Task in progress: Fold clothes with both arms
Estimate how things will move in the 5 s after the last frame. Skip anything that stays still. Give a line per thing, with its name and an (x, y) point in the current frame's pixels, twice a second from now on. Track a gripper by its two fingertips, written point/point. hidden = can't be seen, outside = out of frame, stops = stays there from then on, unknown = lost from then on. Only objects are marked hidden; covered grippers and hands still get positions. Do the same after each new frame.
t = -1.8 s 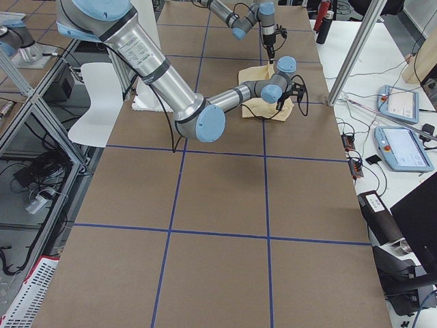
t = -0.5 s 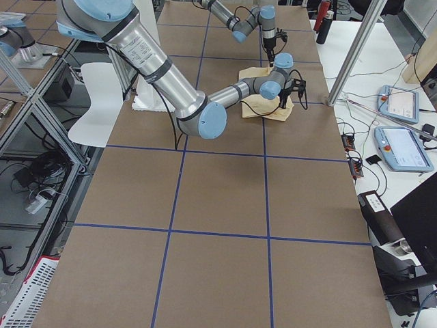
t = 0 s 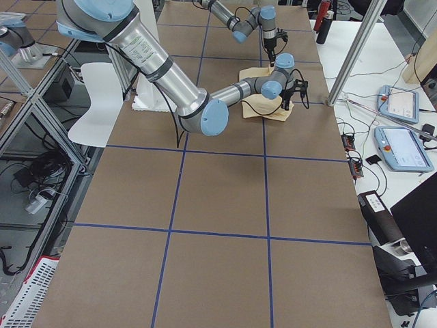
robot's left gripper: (272, 66)/(272, 66) (273, 66)/(273, 66) (274, 63)/(275, 67) (273, 56)/(276, 62) (272, 53)/(275, 59) (271, 52)/(274, 58) (269, 48)/(271, 53) stops
robot's right gripper: (287, 109)/(287, 109) (286, 108)/(286, 108) (285, 107)/(285, 108) (283, 102)/(281, 112) (269, 103)/(265, 117) (259, 107)/(253, 121) (255, 105)/(250, 119) (251, 104)/(246, 117) (250, 107)/(246, 119) (250, 110)/(248, 117) (250, 112)/(250, 113)

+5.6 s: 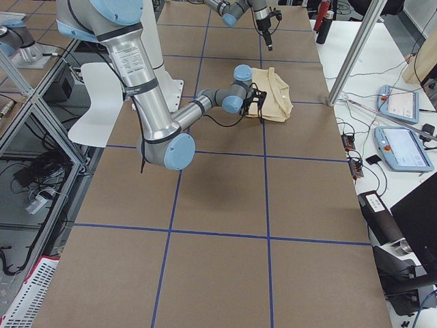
pale yellow shirt: (265, 95) (254, 104) (243, 113) (228, 119) (210, 123) (199, 125) stops
robot's left gripper: (268, 46)/(271, 51) (268, 46)/(271, 51) (268, 46)/(270, 51) (267, 46)/(270, 51) (267, 46)/(270, 51) (267, 46)/(270, 51) (266, 46)/(268, 51) (242, 61)/(244, 64) (222, 72)/(223, 73) (210, 83)/(211, 85) (209, 89)/(210, 92)
robot's right gripper: (246, 114)/(246, 114) (237, 119)/(237, 119) (217, 122)/(217, 122) (186, 117)/(186, 117) (165, 114)/(165, 115) (158, 117)/(158, 118) (174, 112)/(169, 124) (203, 109)/(198, 124) (218, 115)/(216, 131) (223, 117)/(223, 134) (225, 118)/(225, 134)

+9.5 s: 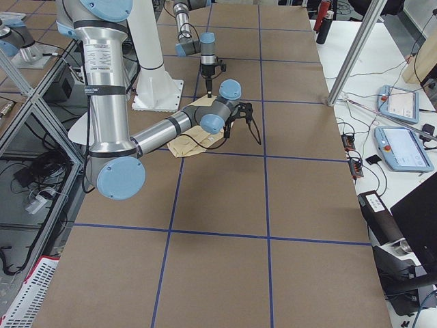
pale yellow shirt: (199, 125) (198, 125) (199, 124) (201, 122) (203, 120) (208, 117) (216, 114) (224, 110) (231, 107) (236, 105) (239, 105)
robot's left gripper: (209, 95)/(210, 98) (208, 96)/(209, 98) (207, 96)/(207, 96) (208, 93)/(208, 93) (219, 90)/(219, 90) (228, 89)/(228, 89) (239, 86)/(239, 86) (249, 86)/(249, 86) (260, 86)/(260, 86) (266, 89)/(266, 89) (271, 91)/(271, 91)

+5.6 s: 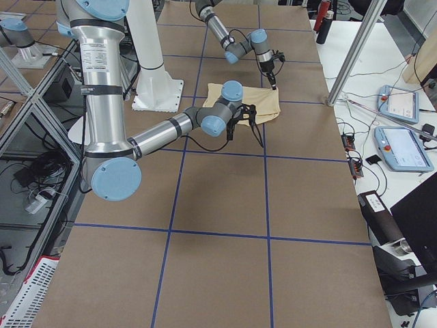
robot's left gripper: (274, 89)/(274, 90) (275, 89)/(275, 89) (276, 81)/(279, 85) (272, 68)/(273, 73) (265, 55)/(265, 60) stops
robot's right gripper: (231, 121)/(230, 138) (232, 119)/(231, 136) (235, 113)/(235, 130) (235, 107)/(236, 122) (228, 98)/(230, 110) (220, 104)/(221, 115) (217, 109)/(218, 120) (217, 111)/(218, 122) (217, 112)/(218, 122) (216, 116)/(217, 126) (216, 118)/(216, 128)

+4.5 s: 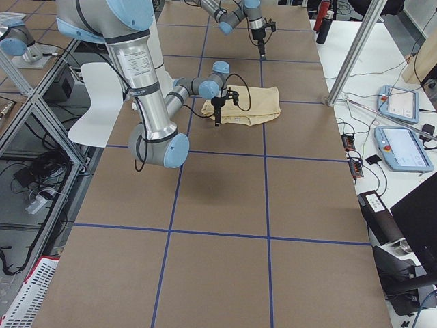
robot's right gripper: (216, 115)/(217, 126) (216, 117)/(217, 128) (216, 121)/(216, 131) (226, 110)/(228, 121) (241, 106)/(244, 117) (246, 112)/(250, 122) (249, 118)/(252, 129) (255, 122)/(258, 133) (256, 112)/(260, 123) (257, 103)/(262, 115) (262, 103)/(267, 114)

